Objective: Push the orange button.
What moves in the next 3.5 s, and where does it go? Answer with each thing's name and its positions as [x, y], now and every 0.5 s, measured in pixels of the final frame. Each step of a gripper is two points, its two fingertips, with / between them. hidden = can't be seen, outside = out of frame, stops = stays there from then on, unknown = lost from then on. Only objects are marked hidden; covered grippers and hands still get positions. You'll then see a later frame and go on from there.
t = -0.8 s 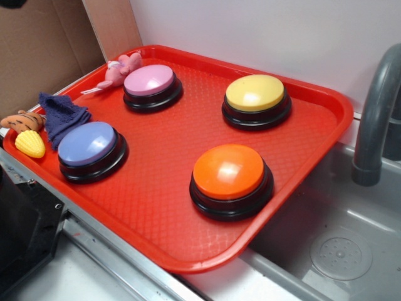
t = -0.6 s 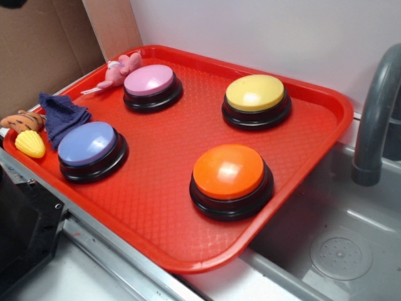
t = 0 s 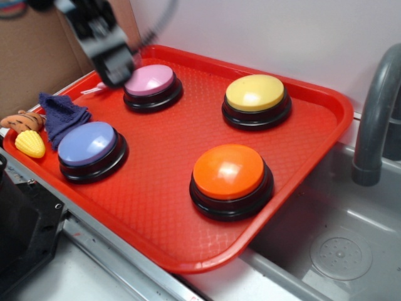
robot's right gripper: [88, 39]/[111, 70] [208, 133]/[217, 182] [207, 135]/[219, 178] [214, 151]/[227, 192] [219, 157]/[232, 198] [213, 99]/[229, 137] [205, 78]/[220, 113] [195, 69]/[208, 106]

